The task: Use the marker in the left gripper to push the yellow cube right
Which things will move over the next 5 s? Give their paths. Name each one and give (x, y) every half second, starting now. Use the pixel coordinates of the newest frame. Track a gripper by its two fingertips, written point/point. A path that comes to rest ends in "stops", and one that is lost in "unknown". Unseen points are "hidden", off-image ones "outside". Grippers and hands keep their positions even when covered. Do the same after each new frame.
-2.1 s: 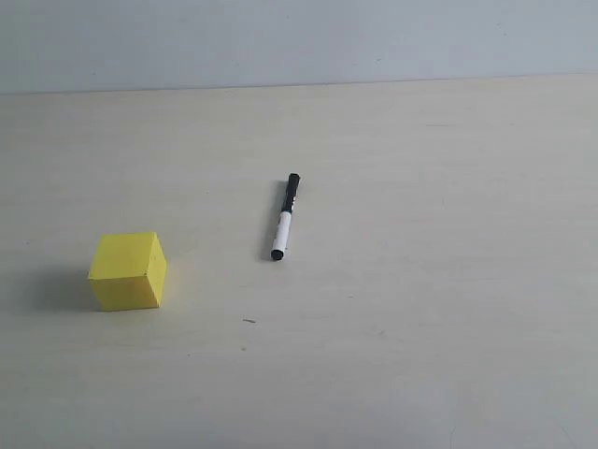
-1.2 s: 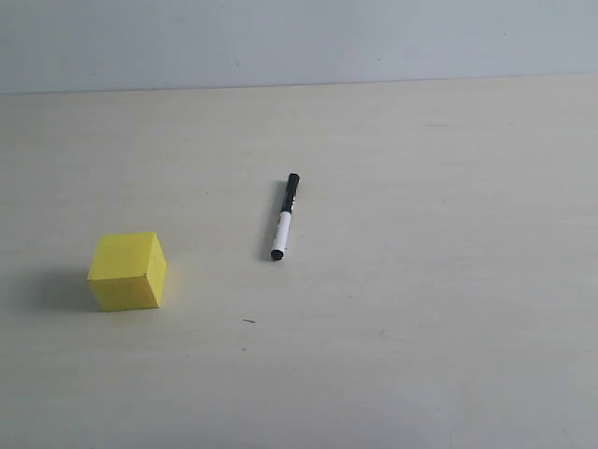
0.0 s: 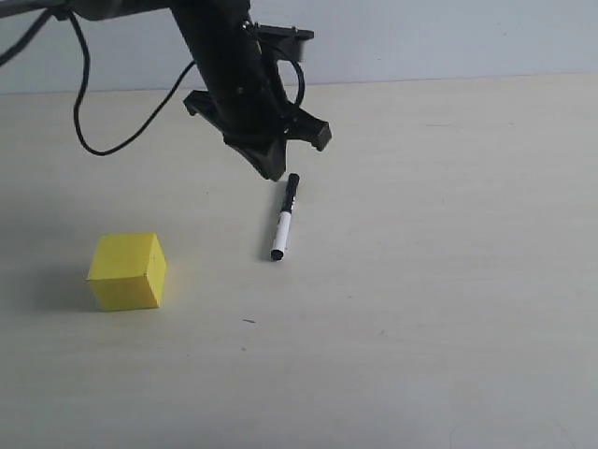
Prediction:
black and white marker: (285, 216) (285, 216) (287, 217) (267, 170) (218, 75) hidden (4, 212) (9, 249) (8, 267) (2, 274) (20, 270)
yellow cube: (128, 271) (128, 271) (128, 271) (128, 271) (128, 271) (128, 271) (128, 271) (128, 271) (128, 271) (128, 271) (146, 270)
robot's left gripper: (272, 176)/(278, 178) (270, 205)/(306, 216) (274, 226)/(306, 235) (280, 220)/(293, 225) (134, 1)/(152, 11) outside outside outside outside outside (40, 261)/(32, 277)

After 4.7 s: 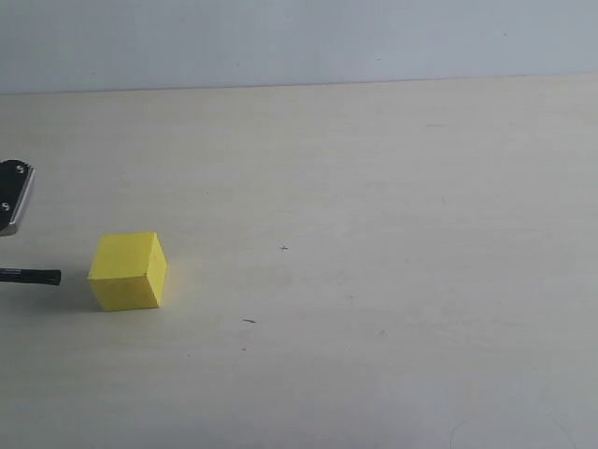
black and white marker: (2, 275) (36, 265) (38, 264) (59, 266) (105, 267) (91, 261) (157, 275) (171, 266) (193, 277) (225, 281) (199, 272)
yellow cube: (128, 271) (163, 269) (185, 270) (206, 270) (217, 266) (239, 265) (274, 269) (292, 269) (325, 269) (334, 271) (334, 271)
robot's left gripper: outside (18, 257)/(11, 274) (82, 268)/(73, 286) (26, 260)/(22, 277) (86, 261)/(82, 278) (97, 256)/(94, 273) (128, 271)/(124, 289) (203, 264)/(201, 283) (175, 264)/(174, 281) (203, 283)/(200, 301) (162, 260)/(160, 278)

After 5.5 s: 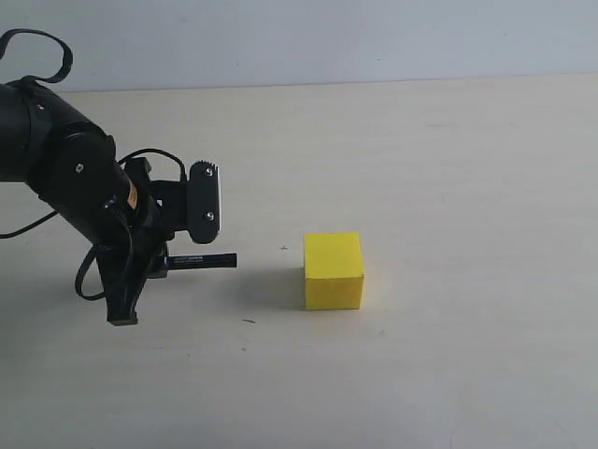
black and white marker: (173, 263) (276, 262) (301, 270) (287, 272) (306, 270) (342, 264) (312, 252) (283, 239) (276, 240) (273, 254) (274, 253)
yellow cube: (334, 271) (392, 270) (406, 271) (415, 273) (448, 273) (481, 273) stops
robot's left gripper: (162, 260)/(160, 278) (263, 256)/(260, 275) (226, 250)/(225, 267) (278, 269)/(277, 286) (308, 276)/(307, 294) (318, 268)/(318, 286) (293, 240)/(297, 256) (245, 238)/(263, 240) (262, 246)/(280, 245) (264, 266)/(280, 265) (265, 264)/(284, 264)

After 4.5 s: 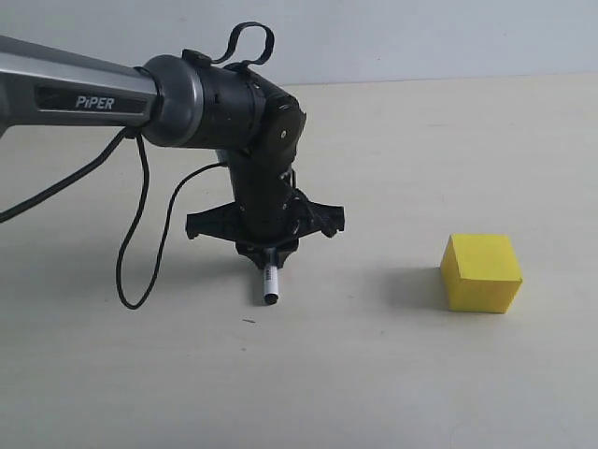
robot's left gripper: (264, 266)/(280, 265) (265, 264)/(284, 264) (235, 254)/(308, 259) (248, 143)/(321, 159) (201, 129)/(201, 129) (78, 332)/(79, 333) (64, 360)/(65, 360) (137, 283)/(138, 284) (90, 223)/(91, 223) outside outside

